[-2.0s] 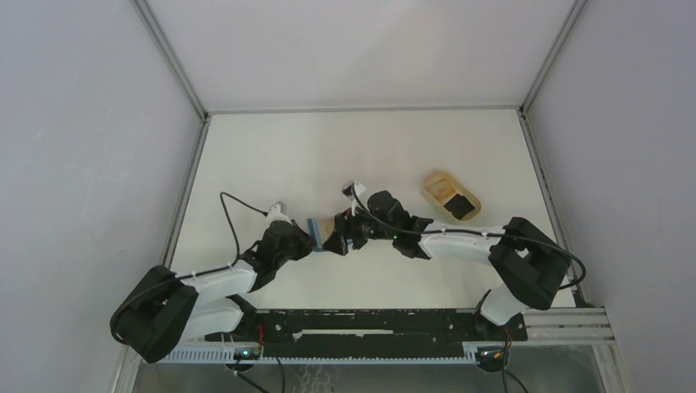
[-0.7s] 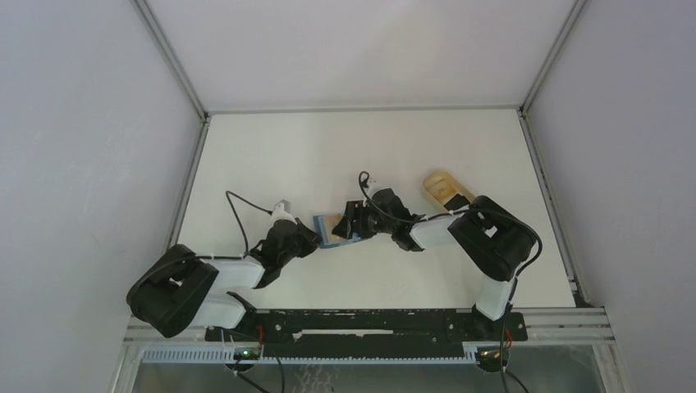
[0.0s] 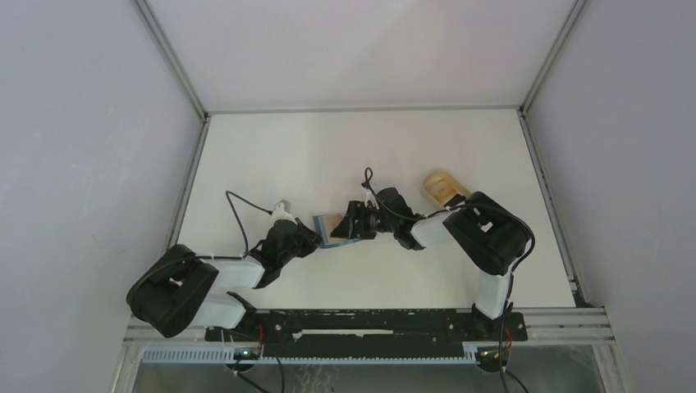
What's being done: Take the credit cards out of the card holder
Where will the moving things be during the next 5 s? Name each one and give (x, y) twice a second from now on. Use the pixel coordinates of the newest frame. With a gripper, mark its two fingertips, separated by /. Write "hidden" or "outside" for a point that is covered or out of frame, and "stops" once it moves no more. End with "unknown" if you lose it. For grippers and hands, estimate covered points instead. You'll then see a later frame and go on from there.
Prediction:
gold credit card: (335, 228) (334, 227) (330, 226) (328, 226) stops
robot's right gripper: (331, 234)/(345, 234) (328, 232)/(339, 233) (329, 228)/(337, 231) (328, 227)/(335, 230) stops

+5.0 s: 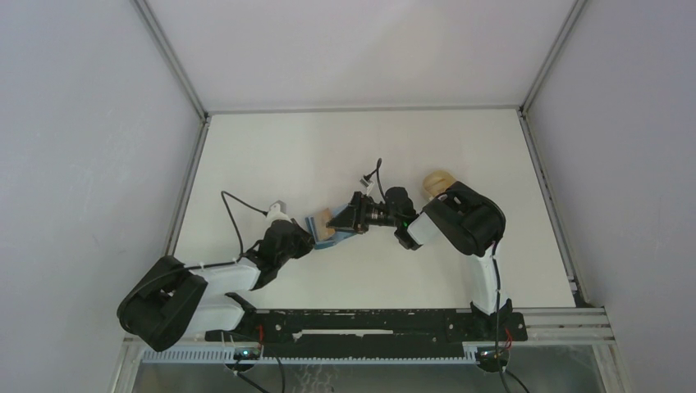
gold credit card: (324, 224) (327, 225) (333, 222) (338, 218) (360, 204) (423, 172) (459, 190) (458, 196) (449, 196) (447, 192) (443, 190)
robot's right gripper: (326, 224)/(331, 227) (333, 224)/(338, 227) (339, 221)/(343, 223) (343, 222)/(343, 222) (369, 208)/(369, 208) (428, 180)/(428, 180) (463, 198)/(463, 198) (461, 205)/(461, 205) (454, 204)/(454, 204) (451, 196)/(451, 196) (442, 190)/(442, 190)

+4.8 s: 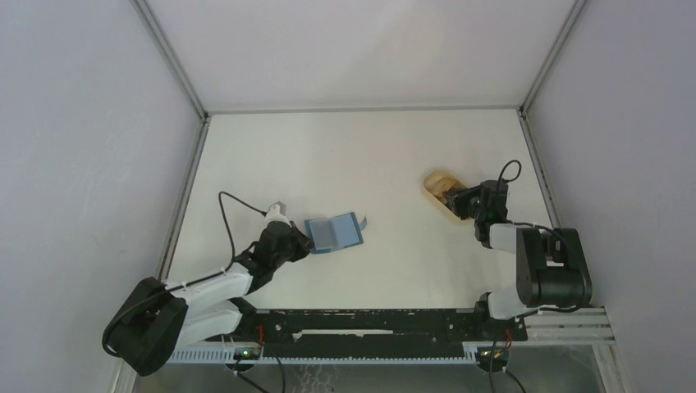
robot's right gripper: (445, 192)/(445, 192) (439, 187)/(439, 187) (429, 182)/(436, 195) (394, 178)/(410, 185) (328, 216)/(346, 212) (310, 239)/(329, 232) (313, 238)/(332, 230) (317, 235)/(342, 222) (319, 209)/(346, 197) (311, 216)/(338, 202) (317, 227)/(338, 218)

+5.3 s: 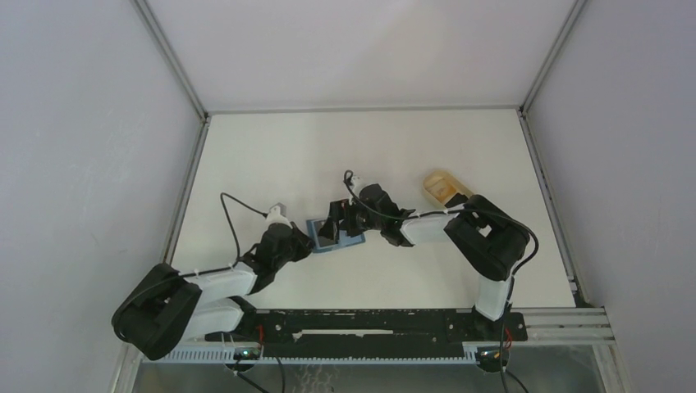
black credit card: (325, 232) (329, 228) (329, 227) (329, 226) (331, 224) (331, 224) (334, 223) (340, 222) (351, 221) (369, 207) (414, 178)
robot's right gripper: (320, 232)/(339, 226) (321, 229)/(339, 227) (326, 227)/(339, 232) (329, 225)/(339, 233) (329, 224)/(336, 232) (330, 226)/(336, 231) (338, 225)/(342, 229) (346, 223)/(348, 226) (359, 226)/(359, 226) (374, 212)/(374, 212) (418, 187)/(418, 187)

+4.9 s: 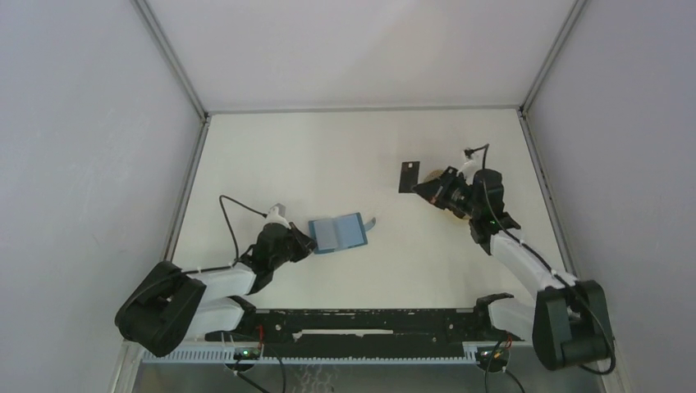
black credit card: (409, 177) (463, 191) (473, 206) (471, 206) (468, 206) (466, 206) (462, 204) stops
robot's right gripper: (413, 187)/(413, 187) (462, 200)/(462, 200) (471, 213)/(471, 213) (468, 212)/(468, 212) (468, 212)/(468, 212) (469, 211)/(469, 212) (470, 207)/(472, 216) (423, 188)/(436, 200) (352, 230)/(371, 228) (351, 239)/(368, 236) (355, 236)/(363, 235)

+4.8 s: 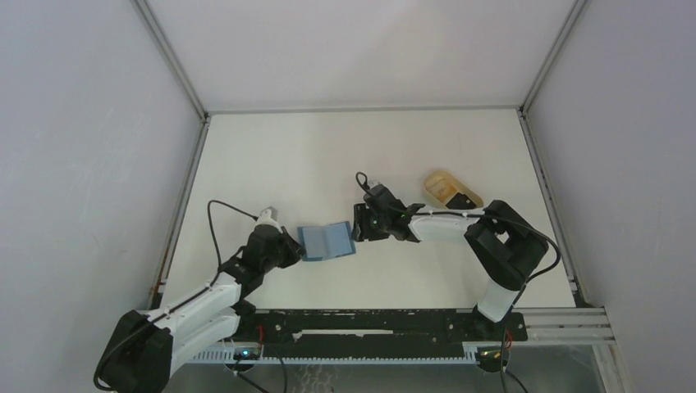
robot's right gripper: (353, 236)/(366, 234) (360, 235)/(360, 235) (364, 231)/(364, 231) (364, 231)/(364, 231) (364, 231)/(364, 231) (348, 230)/(366, 226) (307, 240)/(327, 229) (307, 248)/(327, 234) (310, 243)/(331, 229) (324, 237)/(345, 222) (313, 236)/(335, 222)

